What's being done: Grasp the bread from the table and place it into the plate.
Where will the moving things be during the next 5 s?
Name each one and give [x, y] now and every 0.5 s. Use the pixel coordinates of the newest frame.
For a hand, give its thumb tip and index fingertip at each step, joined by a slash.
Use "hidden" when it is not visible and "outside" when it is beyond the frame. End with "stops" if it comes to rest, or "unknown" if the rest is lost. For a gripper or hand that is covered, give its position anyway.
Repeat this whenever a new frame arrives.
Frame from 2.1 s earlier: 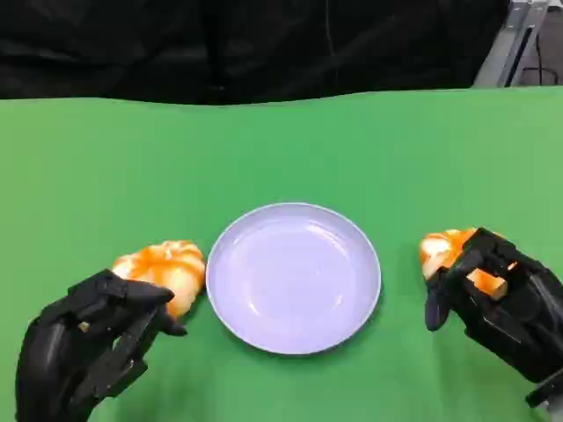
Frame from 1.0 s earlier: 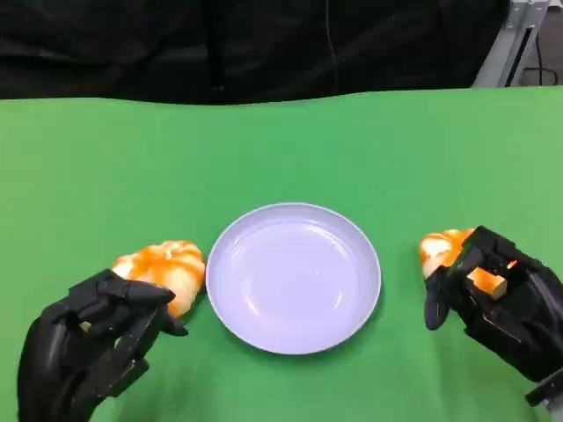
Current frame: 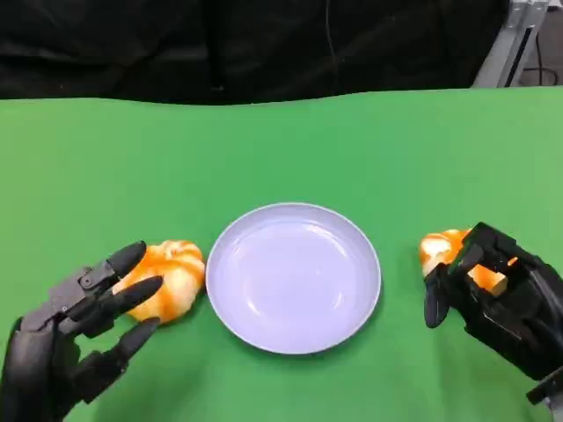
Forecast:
left robot hand: [158, 320]/[144, 244] [169, 330]/[154, 242] [183, 325]/[177, 236] [183, 326]/[180, 238] [179, 338]/[184, 255] [172, 333]/[181, 255] [166, 321]/[179, 252] [163, 311]/[182, 256] [164, 309]/[182, 261] [166, 311]/[182, 266] [174, 309]/[190, 268]

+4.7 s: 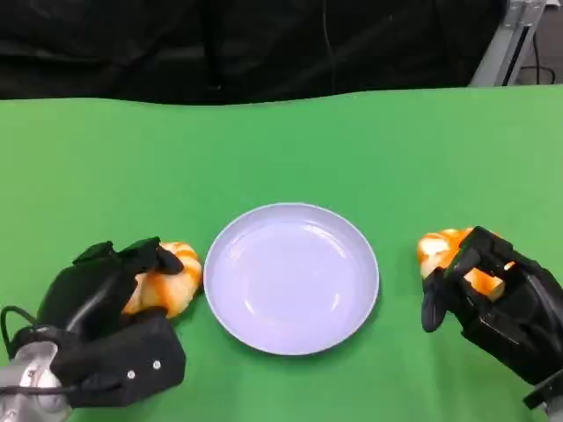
orange striped bread bun: [158, 280] [170, 273] [171, 263] [180, 257] [197, 257] [223, 254] [249, 253] [264, 260] [276, 269] [279, 284] [260, 306]
left robot hand: [166, 311]/[182, 268] [179, 308]/[195, 267] [179, 301]/[195, 260] [187, 299]/[204, 258] [202, 300]/[219, 259] [226, 296]/[245, 256] [250, 294]/[271, 255] [264, 298]/[287, 259] [272, 306]/[300, 263] [280, 313]/[311, 263] [285, 315]/[307, 245]

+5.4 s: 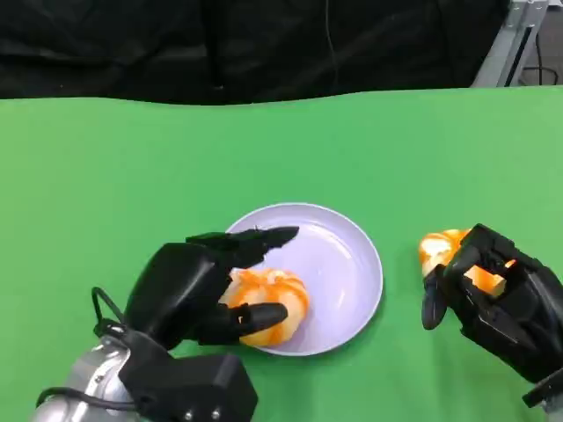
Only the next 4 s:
left robot hand: [287, 311]/[298, 229] [266, 293]/[268, 201] [227, 286]/[218, 190] [188, 298]/[176, 206] [158, 304]/[139, 217] [155, 303]/[135, 227] [173, 307]/[172, 264] [171, 307]/[181, 295] [158, 298]/[160, 289]

